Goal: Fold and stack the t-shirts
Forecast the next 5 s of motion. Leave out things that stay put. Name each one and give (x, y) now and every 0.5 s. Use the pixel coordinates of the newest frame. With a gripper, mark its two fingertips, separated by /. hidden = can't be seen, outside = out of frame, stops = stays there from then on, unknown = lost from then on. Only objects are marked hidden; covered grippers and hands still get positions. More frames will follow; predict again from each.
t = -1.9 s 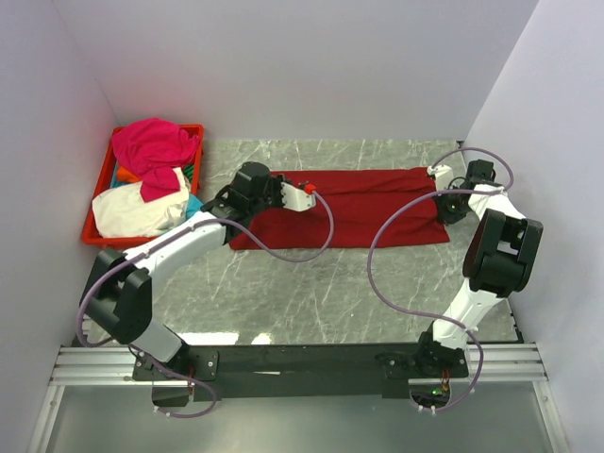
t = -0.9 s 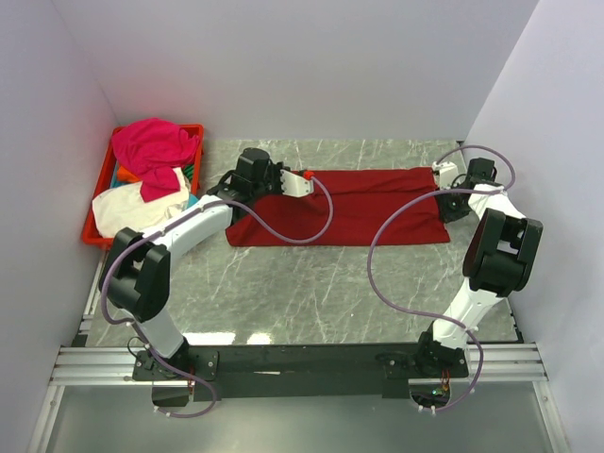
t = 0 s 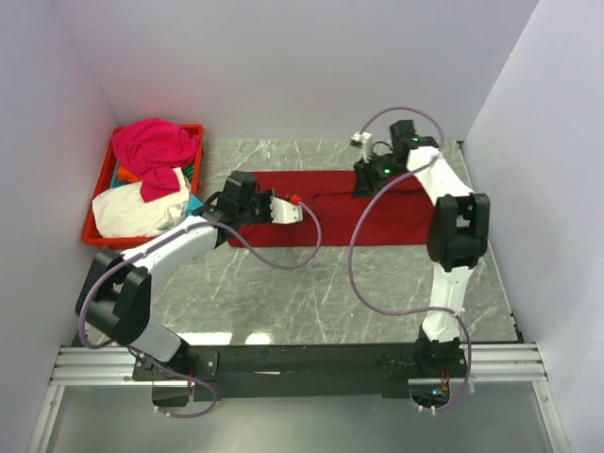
robot's left gripper: (270, 203)/(270, 203) (268, 214)/(268, 214) (267, 216)/(267, 216) (266, 215)/(266, 215) (271, 186)/(271, 186) (274, 176)/(274, 176) (267, 182)/(267, 182) (257, 195)/(257, 195) (263, 241)/(263, 246) (247, 224)/(259, 244) (218, 214)/(243, 233)
robot's right gripper: (351, 197)/(355, 191) (306, 195)/(313, 193) (296, 201)/(305, 201) (300, 200)/(300, 200) (314, 177)/(314, 177) (315, 176)/(316, 176) (314, 179)/(317, 179) (310, 191)/(313, 191) (315, 202)/(317, 201) (311, 201)/(314, 199) (296, 216)/(300, 212)

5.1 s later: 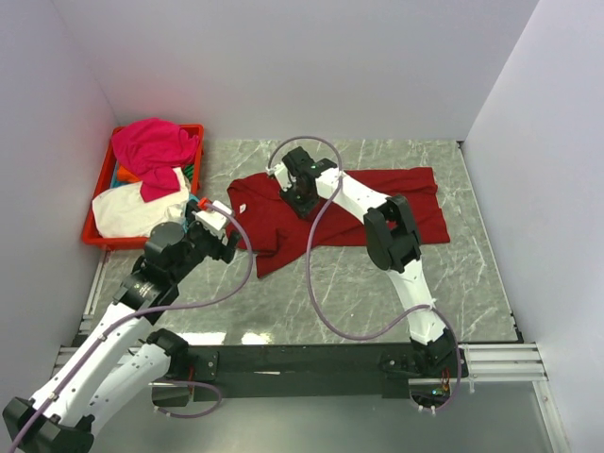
robot's left gripper: (218, 213)/(243, 231) (220, 214)/(244, 232) (216, 211)/(244, 228) (216, 192)/(227, 185) (239, 178)/(245, 170) (242, 186)/(249, 177) (247, 184)/(254, 175) (248, 186)/(256, 175) (248, 189)/(256, 178) (252, 187)/(259, 177) (253, 177)/(254, 177)
robot's right gripper: (300, 218)/(304, 214) (306, 218)/(306, 217) (287, 207)/(287, 207) (287, 216)/(287, 216) (288, 215)/(288, 215) (293, 194)/(293, 194) (293, 185)/(293, 185) (293, 177)/(293, 177) (295, 172)/(295, 172) (295, 172)/(295, 172) (296, 178)/(296, 178)

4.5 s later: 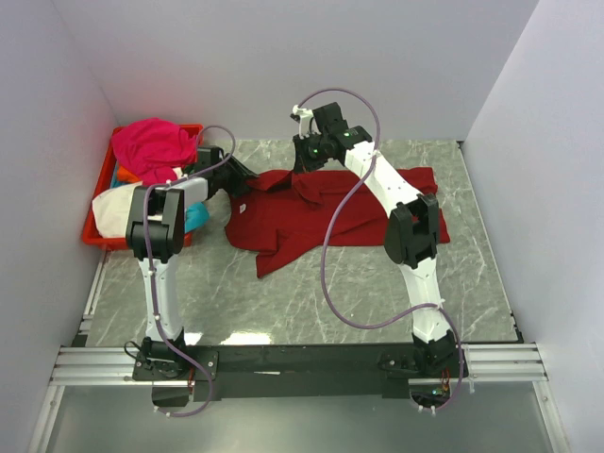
robot's left gripper: (251, 187)/(259, 177) (254, 177)/(254, 177) (243, 167)/(243, 167) (243, 168)/(243, 168) (243, 168)/(244, 167) (239, 168)/(244, 159) (212, 133)/(222, 124) (266, 218)/(279, 219) (280, 238)/(293, 246) (285, 237)/(296, 245) (290, 244)/(290, 244)
robot's right gripper: (295, 172)/(295, 172) (296, 177)/(296, 177) (287, 194)/(287, 194) (274, 206)/(274, 206) (272, 213)/(272, 213) (266, 215)/(269, 212) (321, 205)/(323, 199) (333, 238)/(334, 231) (331, 239)/(332, 231) (346, 227)/(347, 220) (347, 226)/(348, 219)

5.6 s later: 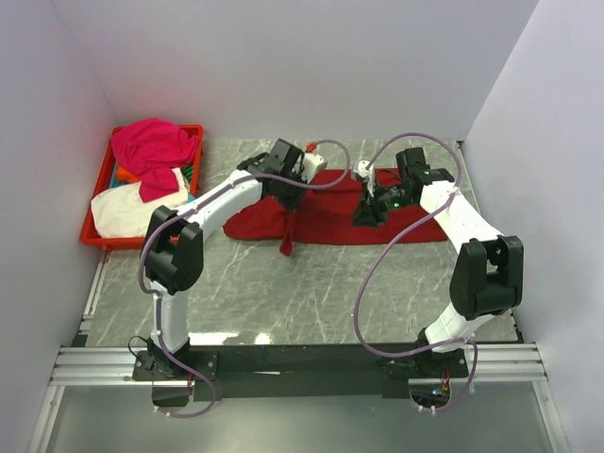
robot's left gripper: (299, 208)/(299, 208) (299, 201)/(299, 201) (291, 199)/(298, 204) (249, 217)/(257, 222) (195, 198)/(226, 208) (185, 201)/(219, 210) (215, 215)/(237, 232) (247, 224)/(259, 242) (259, 224)/(267, 240) (263, 223)/(269, 237) (266, 231)/(267, 234)
robot's right gripper: (351, 224)/(352, 217) (353, 223)/(354, 216) (353, 224)/(354, 217) (322, 267)/(314, 243) (290, 253)/(282, 234) (287, 251)/(282, 239) (285, 231)/(285, 231) (291, 207)/(291, 207) (290, 195)/(290, 195) (286, 195)/(286, 195) (285, 192)/(285, 192)

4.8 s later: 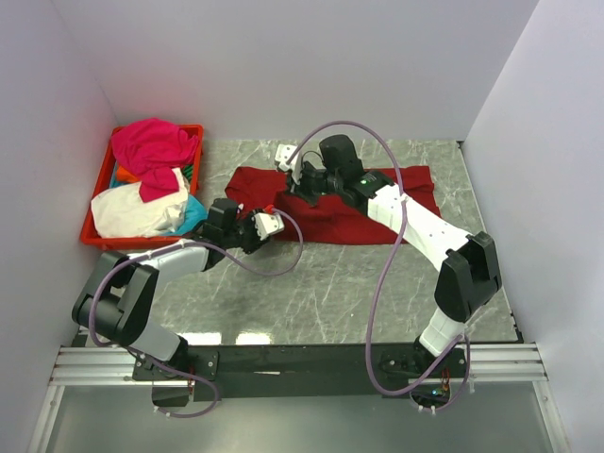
dark red t-shirt: (335, 205) (335, 205) (335, 205) (333, 207) (332, 208) (330, 211) (325, 219) stops
robot's left gripper: (265, 227)/(270, 239) (264, 234)/(264, 234) (258, 233)/(258, 233) (247, 237)/(247, 237) (240, 235)/(247, 244) (241, 228)/(252, 245) (237, 234)/(247, 253) (281, 274)/(283, 289) (293, 281)/(302, 294) (293, 256)/(306, 264) (305, 267)/(305, 267)
robot's right gripper: (285, 192)/(285, 192) (286, 190)/(286, 190) (288, 187)/(288, 187) (275, 185)/(275, 185) (268, 193)/(268, 193) (271, 237)/(271, 237) (273, 293)/(270, 284) (372, 246)/(373, 235) (409, 235)/(413, 227) (405, 244)/(409, 237) (405, 243)/(408, 235)

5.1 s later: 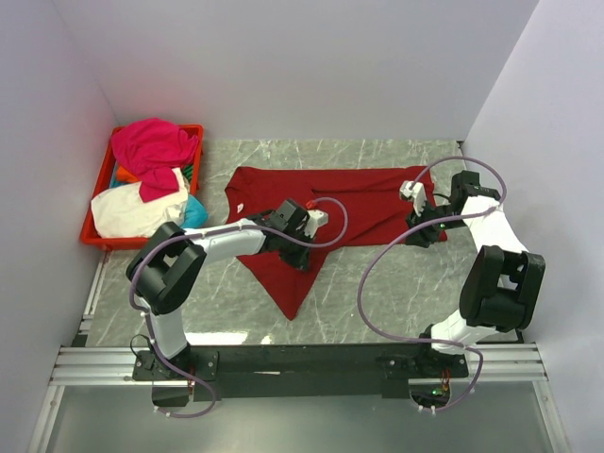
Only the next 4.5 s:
robot's left gripper: (308, 269)/(308, 269) (331, 283)/(337, 292) (295, 300)/(296, 313) (293, 312)/(293, 325) (292, 311)/(292, 311) (288, 302)/(288, 302) (287, 290)/(287, 290) stops
robot's right gripper: (405, 242)/(408, 235) (406, 242)/(410, 235) (410, 240)/(413, 232) (410, 240)/(413, 233) (418, 239)/(422, 232) (439, 206)/(443, 200) (434, 208)/(440, 201) (429, 212)/(433, 207) stops

